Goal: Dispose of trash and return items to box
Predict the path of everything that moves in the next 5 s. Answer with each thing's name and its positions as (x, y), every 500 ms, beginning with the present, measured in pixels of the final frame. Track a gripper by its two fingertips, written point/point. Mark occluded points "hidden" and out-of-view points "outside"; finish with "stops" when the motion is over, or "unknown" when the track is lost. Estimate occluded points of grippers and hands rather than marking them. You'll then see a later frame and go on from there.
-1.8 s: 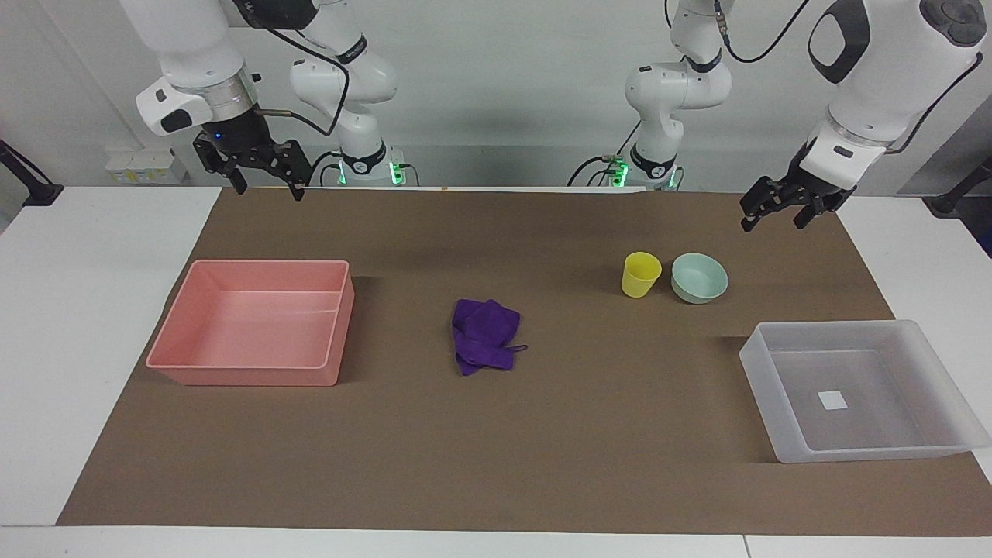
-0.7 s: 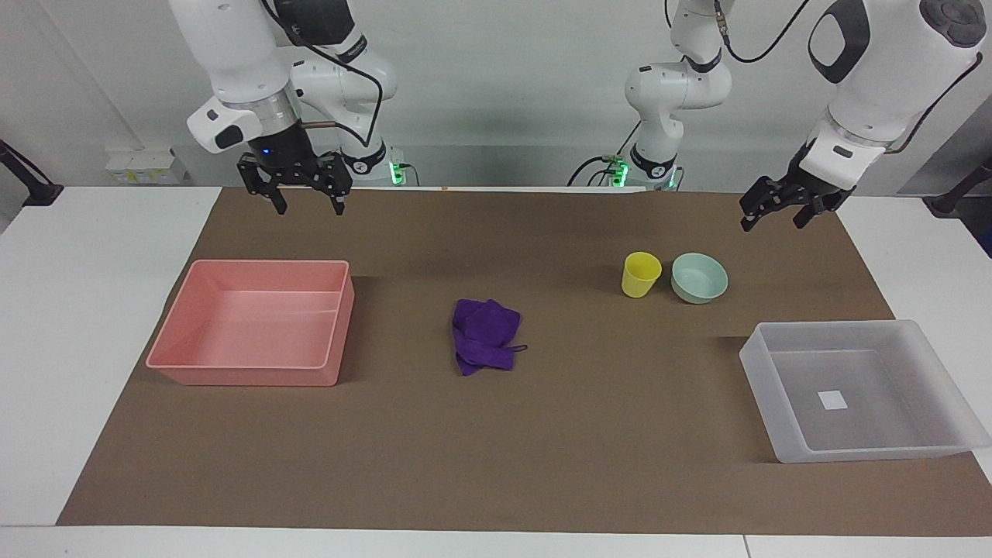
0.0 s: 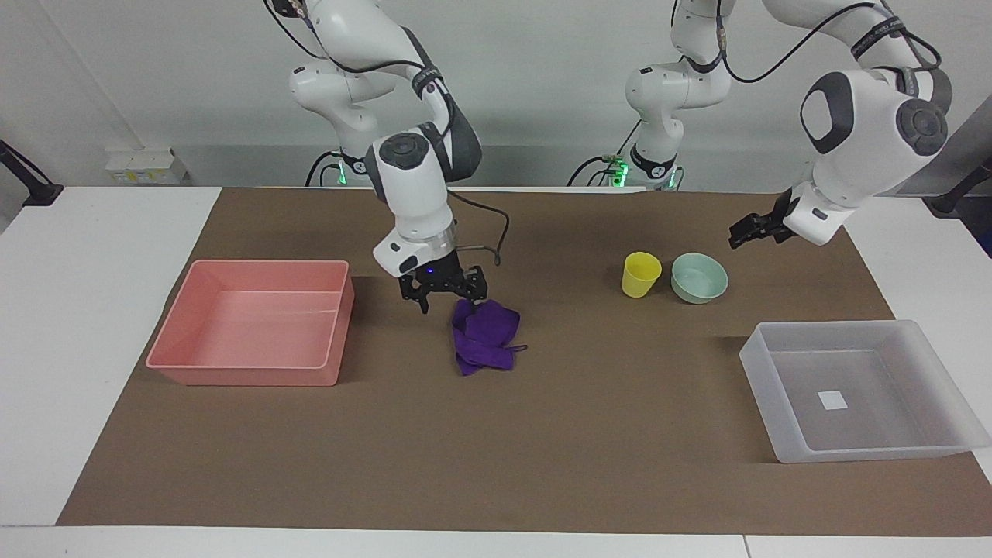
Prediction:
purple cloth: (487, 336) (487, 336) (469, 327) (436, 301) (340, 242) (260, 270) (283, 318) (296, 321) stops
pale green bowl: (699, 277) (699, 277) (702, 267) (720, 256) (797, 260) (854, 352) (835, 380) (817, 389) stops
robot's left gripper: (733, 246)/(774, 241) (708, 267)/(744, 265) (706, 272)/(721, 271) (737, 251)/(738, 251) (822, 251)/(823, 251) (878, 342)/(879, 341) (852, 367)/(853, 367) (839, 381)/(857, 373) (814, 294)/(853, 285) (693, 244)/(733, 243) (647, 260)/(685, 257)
robot's right gripper: (430, 309)/(475, 309) (467, 328)/(494, 327) (475, 328)/(477, 328) (436, 278)/(439, 278) (327, 222)/(330, 222) (246, 253)/(249, 254) (271, 306)/(274, 306) (257, 308)/(291, 308) (280, 274)/(328, 277) (243, 206)/(297, 210) (219, 163)/(275, 168)

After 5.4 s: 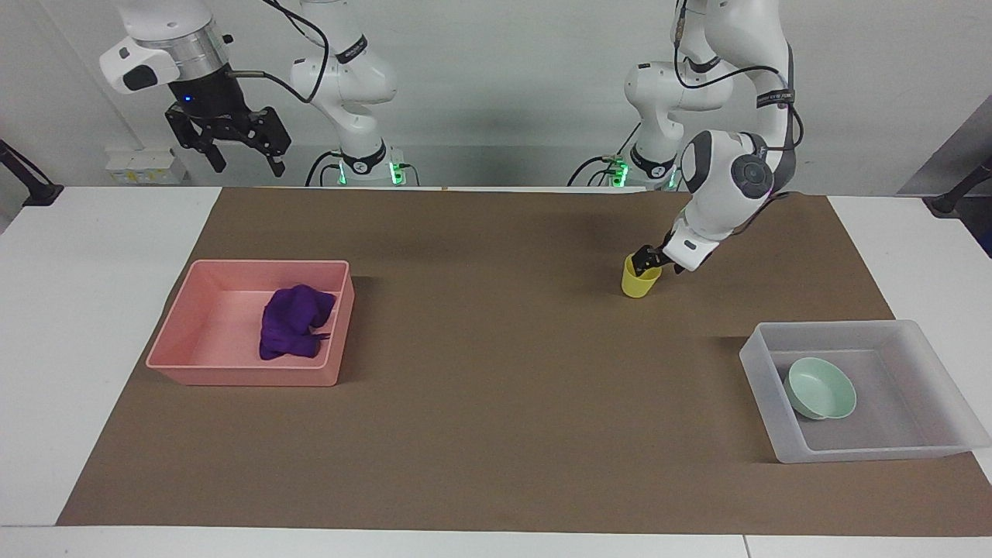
yellow cup: (640, 274) (640, 275) (641, 274) (664, 261) (768, 253) (835, 300) (848, 356) (839, 386) stops
robot's left gripper: (639, 274)/(675, 272) (640, 278)/(665, 276) (651, 278)/(652, 277) (676, 263)/(677, 263) (760, 244)/(761, 243) (860, 302)/(861, 301) (860, 351)/(861, 350) (846, 375)/(848, 374) (830, 360)/(860, 346) (816, 253)/(857, 242) (775, 221)/(822, 214)

